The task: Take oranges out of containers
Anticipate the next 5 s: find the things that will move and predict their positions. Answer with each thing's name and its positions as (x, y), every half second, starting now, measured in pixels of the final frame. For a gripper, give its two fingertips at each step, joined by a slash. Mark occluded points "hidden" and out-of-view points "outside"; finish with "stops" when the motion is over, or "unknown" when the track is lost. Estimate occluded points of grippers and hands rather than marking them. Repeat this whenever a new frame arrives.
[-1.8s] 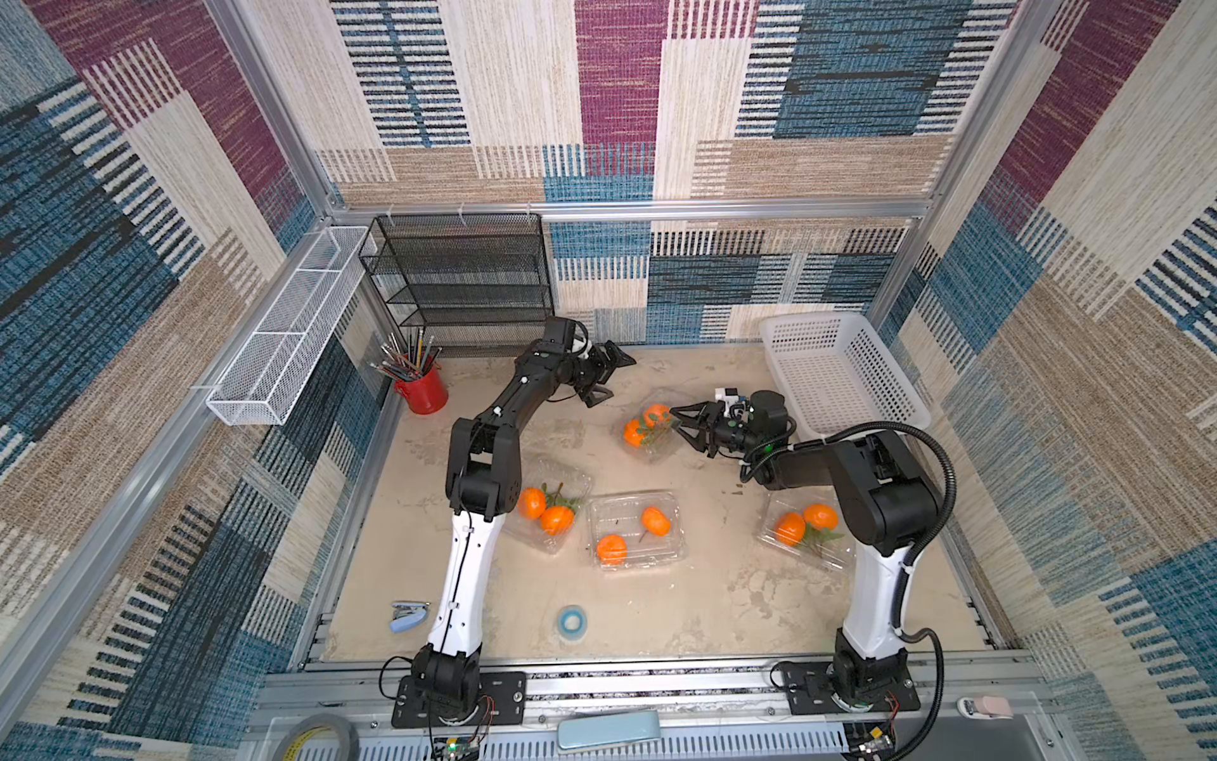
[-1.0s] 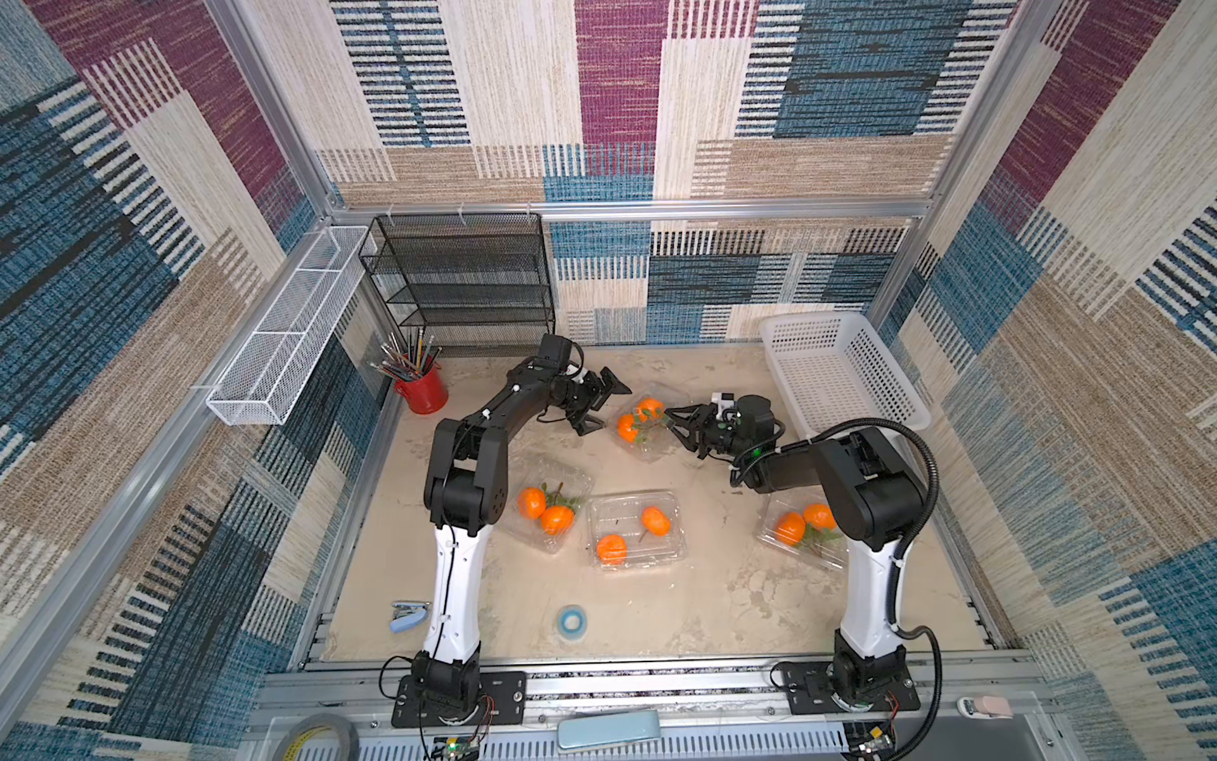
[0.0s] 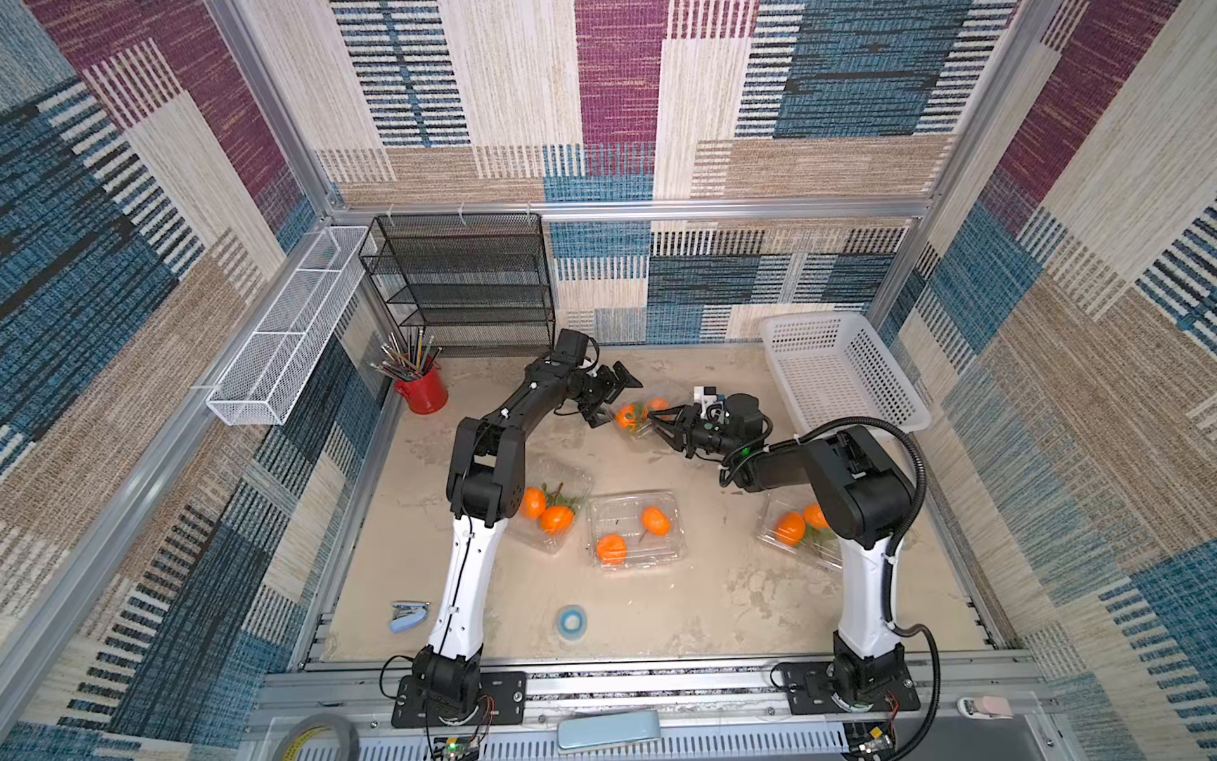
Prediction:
clear plastic clamshell container: (645, 417) (645, 415) (643, 417) (641, 411) (655, 398) stops
pair of oranges with leafy stem: (643, 413) (641, 411) (639, 415) (638, 409) (655, 395) stops
robot's left gripper: (619, 416)/(643, 385) (621, 417)/(646, 386) (612, 413)/(638, 382) (600, 417)/(625, 385) (601, 426)/(618, 394) (612, 426)/(625, 393) stops
robot's right gripper: (648, 416)/(649, 424) (644, 414)/(644, 422) (647, 428)/(647, 434) (650, 413)/(649, 419) (667, 393)/(665, 398) (667, 395)/(665, 401) (666, 395)/(664, 401) (667, 397)/(666, 403) (665, 396)/(664, 402) stops

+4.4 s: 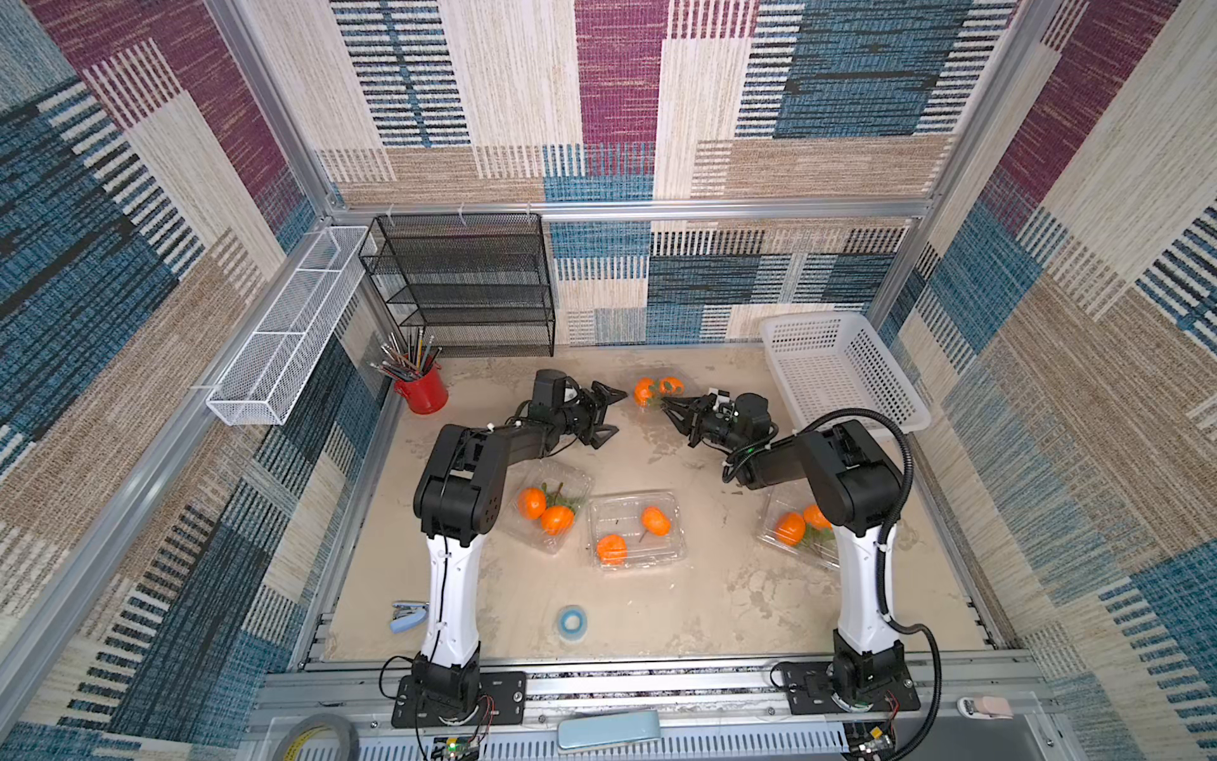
robot's right gripper: (663, 399)/(661, 405) (658, 396)/(657, 402) (651, 393)/(649, 400) (649, 380)/(646, 392) (649, 355)/(647, 381) (643, 352)/(667, 365) (651, 391)/(671, 396) (654, 406)/(671, 409) stops

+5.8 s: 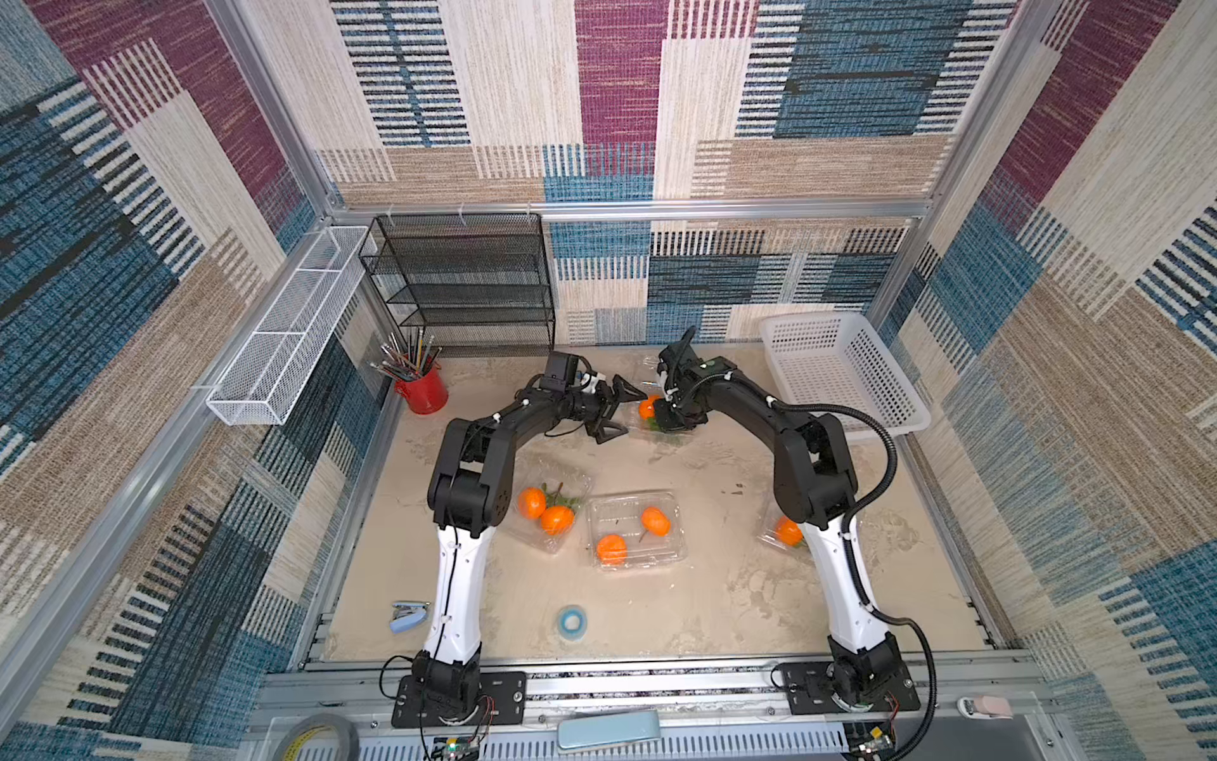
pair of oranges with leafy stem: (662, 409) (660, 402) (664, 391) (703, 354) (788, 346) (810, 351) (807, 352) (797, 356) (799, 358) (808, 368) (810, 370)
robot's left gripper: (629, 429)/(647, 397) (628, 423)/(646, 391) (610, 404)/(631, 374) (637, 382)/(664, 356) (709, 372)/(740, 353) (714, 387)/(745, 368) (706, 389)/(736, 369) (702, 392)/(732, 372) (686, 378)/(718, 358) (625, 405)/(658, 382) (603, 418)/(634, 394)
robot's right gripper: (663, 428)/(670, 427) (664, 404)/(668, 403) (677, 373)/(679, 373) (720, 330)/(721, 330) (802, 339)/(803, 340) (836, 345)/(837, 347) (814, 350)/(815, 351) (807, 347)/(810, 355) (804, 315)/(824, 344) (708, 348)/(732, 363) (677, 392)/(694, 400)

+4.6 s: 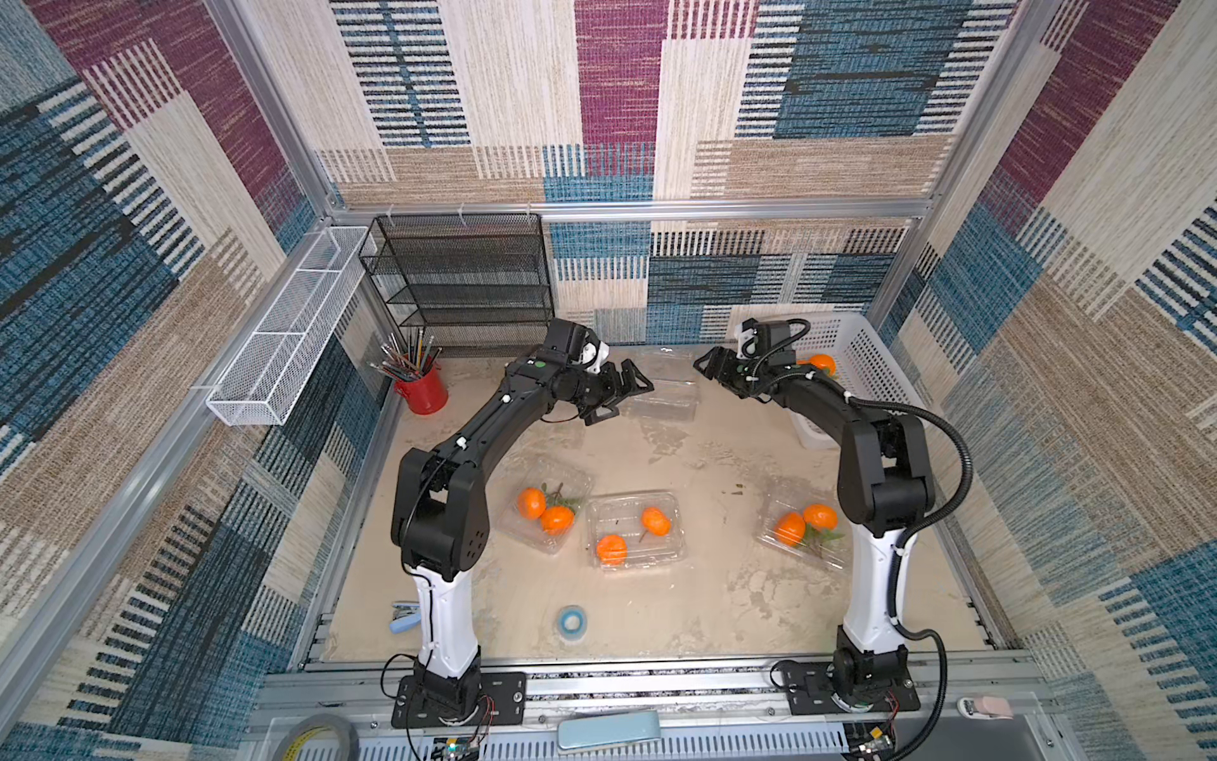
clear plastic clamshell container: (662, 392) (650, 400) (640, 408) (635, 419) (632, 433) (632, 431) (631, 424) (608, 400) (551, 391) (512, 390) (506, 400)
robot's left gripper: (619, 411)/(652, 387) (601, 416)/(631, 392) (597, 410)/(626, 385) (586, 425)/(617, 403) (587, 431)/(616, 413) (587, 427)/(611, 422) (590, 430)/(596, 429) (570, 426)/(573, 426) (512, 419)/(514, 419) (468, 416)/(472, 416) (441, 401)/(473, 402)
robot's right gripper: (697, 363)/(718, 376) (676, 397)/(692, 403) (669, 404)/(686, 410) (671, 409)/(689, 415) (664, 434)/(678, 438) (664, 426)/(675, 429) (663, 423)/(675, 427) (651, 397)/(686, 405) (656, 404)/(689, 412) (651, 410)/(683, 418) (648, 413)/(678, 421)

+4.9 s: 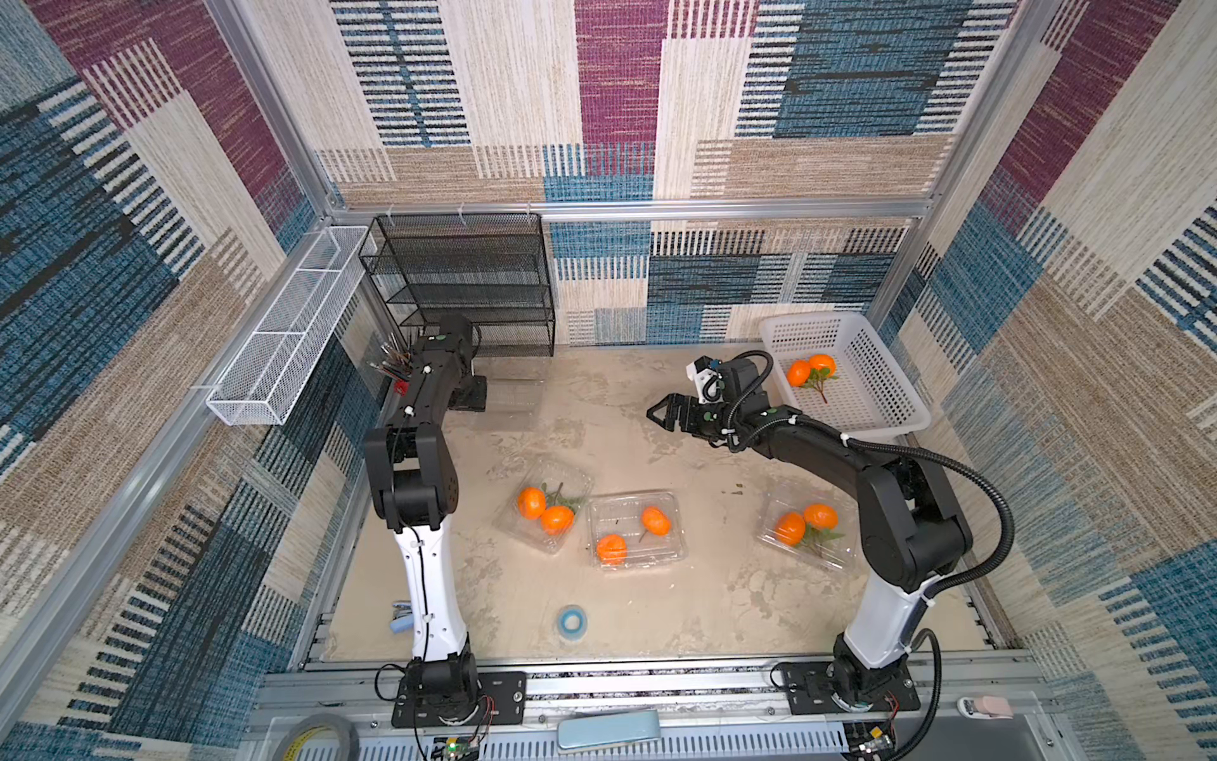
clear plastic clamshell container: (635, 531) (635, 531) (635, 531) (635, 531) (653, 504) (674, 471) (670, 454) (660, 443) stops
single orange: (610, 548) (610, 548) (610, 548) (610, 548) (630, 520) (655, 485) (649, 467) (637, 455) stops
single orange: (654, 519) (654, 519) (654, 519) (654, 519) (671, 493) (692, 459) (688, 451) (679, 449) stops
robot's left gripper: (447, 407)/(475, 408) (444, 400)/(496, 399) (536, 491)/(587, 482) (580, 537)/(622, 517) (608, 536)/(649, 515) (641, 476)/(680, 454) (626, 436)/(660, 412) (610, 440)/(646, 421) (606, 435)/(636, 412) stops
robot's right gripper: (648, 414)/(678, 422) (654, 408)/(685, 415) (661, 463)/(695, 467) (650, 511)/(684, 515) (649, 511)/(681, 516) (677, 446)/(707, 460) (671, 433)/(698, 447) (682, 435)/(708, 444) (684, 435)/(705, 442) stops

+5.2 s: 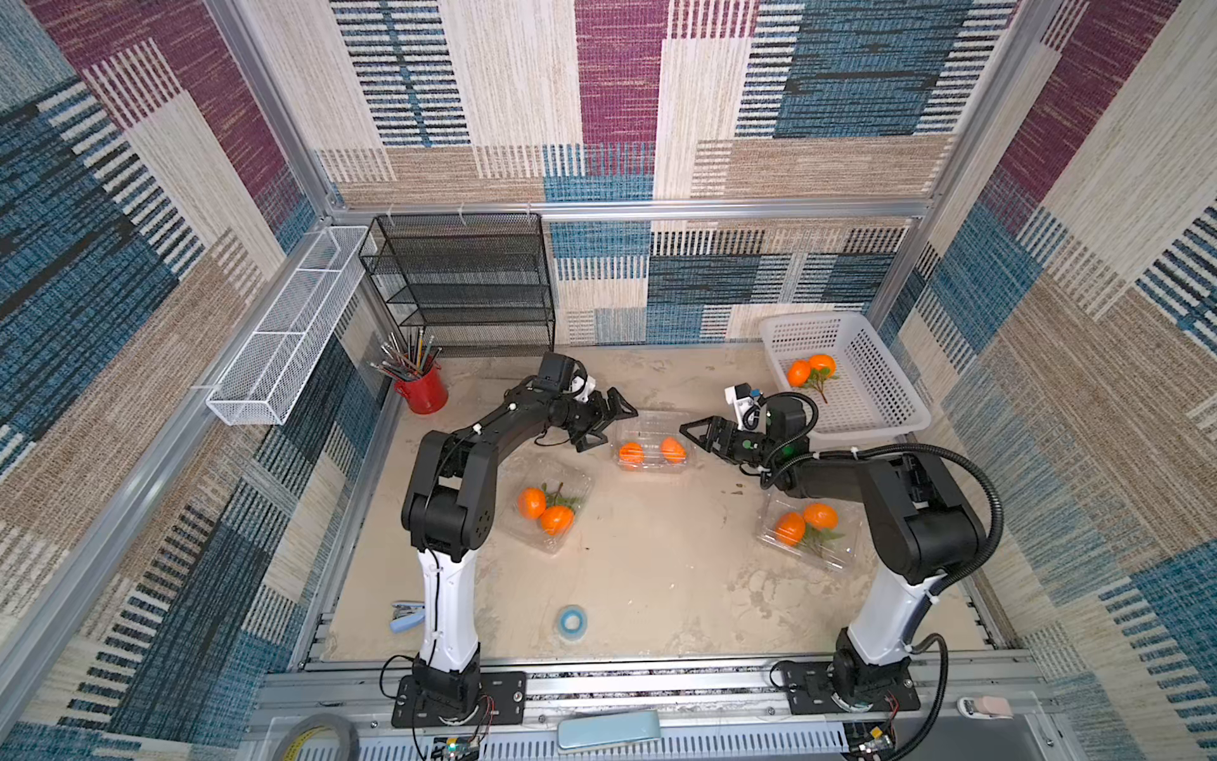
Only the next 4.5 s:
single orange: (631, 455) (631, 455) (627, 453) (625, 454) (623, 455) (622, 454) (621, 451) (622, 443) (625, 428) (631, 426)
robot's left gripper: (608, 439)/(637, 414) (609, 438)/(637, 413) (610, 440)/(638, 415) (610, 441)/(638, 415) (613, 439)/(639, 413) (614, 438)/(640, 411) (612, 436)/(637, 409) (606, 431)/(635, 406) (607, 410)/(633, 381) (587, 432)/(614, 399)
robot's right gripper: (681, 429)/(699, 439) (679, 425)/(695, 435) (675, 423)/(688, 434) (674, 423)/(683, 438) (667, 430)/(673, 446) (665, 433)/(668, 446) (667, 442)/(670, 455) (667, 427)/(670, 439) (665, 389)/(671, 400) (671, 406)/(678, 420)

